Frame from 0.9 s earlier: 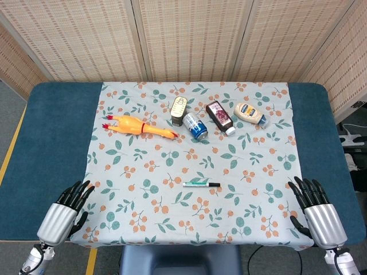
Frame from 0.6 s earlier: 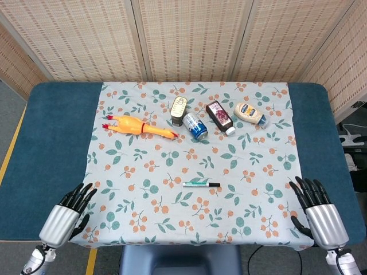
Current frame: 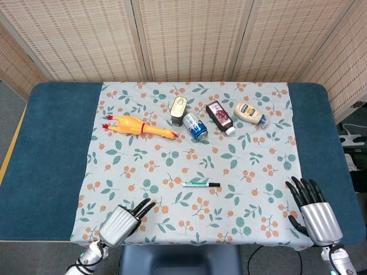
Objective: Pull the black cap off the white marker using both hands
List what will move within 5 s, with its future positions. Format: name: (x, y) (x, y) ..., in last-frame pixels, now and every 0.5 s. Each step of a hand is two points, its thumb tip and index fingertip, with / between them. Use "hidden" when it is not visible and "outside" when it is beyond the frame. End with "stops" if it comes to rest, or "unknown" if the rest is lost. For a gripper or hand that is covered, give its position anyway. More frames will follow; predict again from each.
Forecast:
white marker with green label: (198, 184) (198, 184) (198, 184) (198, 185) (198, 185) (197, 185) (196, 186) (203, 191) (206, 195) (205, 196) (205, 198)
black marker cap: (214, 184) (214, 184) (214, 184) (214, 184) (214, 184) (213, 185) (212, 186) (221, 192) (224, 196) (224, 198) (224, 199)
left robot hand: (140, 221)/(155, 203) (169, 207)/(182, 190) (183, 193)/(190, 184) (189, 189)/(196, 181) (191, 188)/(197, 182) (192, 188)/(196, 183) (191, 188)/(195, 183) (196, 194)/(201, 188) (199, 197)/(203, 190) (198, 198)/(202, 191) (198, 200)/(203, 193)
right robot hand: (290, 216)/(286, 182) (290, 214)/(287, 180) (291, 213)/(287, 179) (291, 212)/(287, 179) (289, 214)/(285, 181) (288, 215)/(284, 182) (288, 216)/(283, 183) (264, 212)/(257, 181) (237, 209)/(231, 189) (224, 206)/(222, 195) (222, 204)/(221, 196)

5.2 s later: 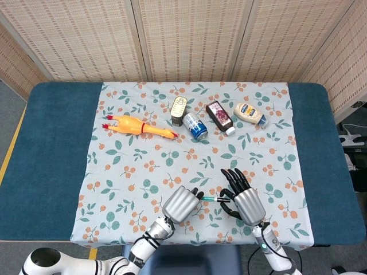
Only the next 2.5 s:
white marker with green label: (205, 199) (205, 198) (202, 194) (193, 189) (185, 190) (183, 190)
black marker cap: (224, 200) (224, 201) (232, 199) (243, 195) (246, 189) (246, 187)
left robot hand: (198, 201)/(203, 194) (197, 200)/(202, 192) (192, 196)/(197, 188) (184, 190)/(190, 181) (179, 189)/(185, 176) (161, 196)/(174, 175)
right robot hand: (221, 203)/(221, 196) (221, 204)/(221, 197) (229, 202)/(229, 196) (240, 198)/(239, 190) (240, 196)/(235, 180) (263, 202)/(258, 174)

